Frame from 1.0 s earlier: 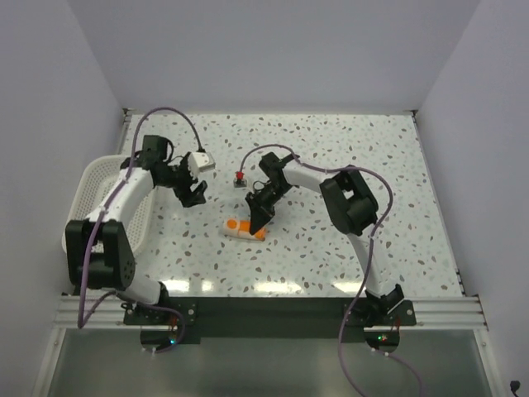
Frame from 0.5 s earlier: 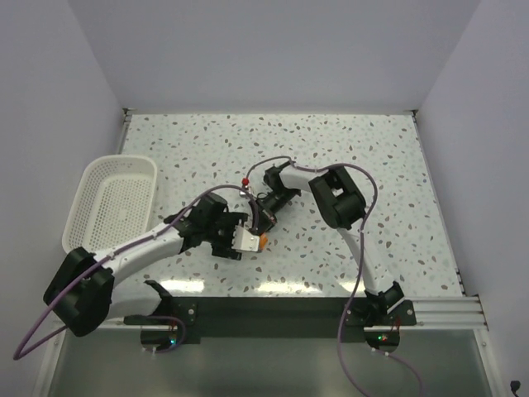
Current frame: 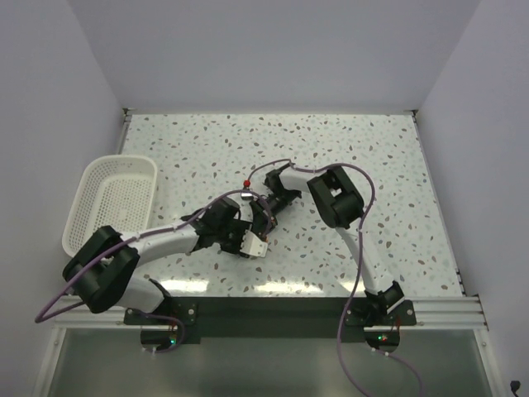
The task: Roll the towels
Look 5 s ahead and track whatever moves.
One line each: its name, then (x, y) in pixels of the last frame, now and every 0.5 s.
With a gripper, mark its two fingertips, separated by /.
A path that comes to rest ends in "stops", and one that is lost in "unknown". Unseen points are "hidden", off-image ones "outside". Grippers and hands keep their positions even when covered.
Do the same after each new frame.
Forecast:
orange and white rolled towel: hidden hidden hidden (174, 175) (133, 183) (129, 190) (134, 192) (139, 191) stops
robot's left gripper: (248, 232)/(244, 246) (248, 239)/(245, 249) (227, 227)/(229, 234) (168, 176)/(176, 179) (119, 184)/(128, 184) (126, 195)/(135, 194) (133, 194)/(141, 193) (139, 195)/(147, 194) (137, 196)/(149, 194) (130, 190)/(149, 189) (108, 148)/(135, 151)
robot's right gripper: (252, 242)/(253, 243) (260, 237)/(265, 239) (280, 217)/(291, 211) (291, 199)/(302, 190) (293, 199)/(305, 191) (297, 207)/(310, 199) (297, 206)/(309, 199) (296, 206)/(309, 199) (294, 205)/(307, 199) (293, 204)/(306, 199) (292, 201)/(305, 195)

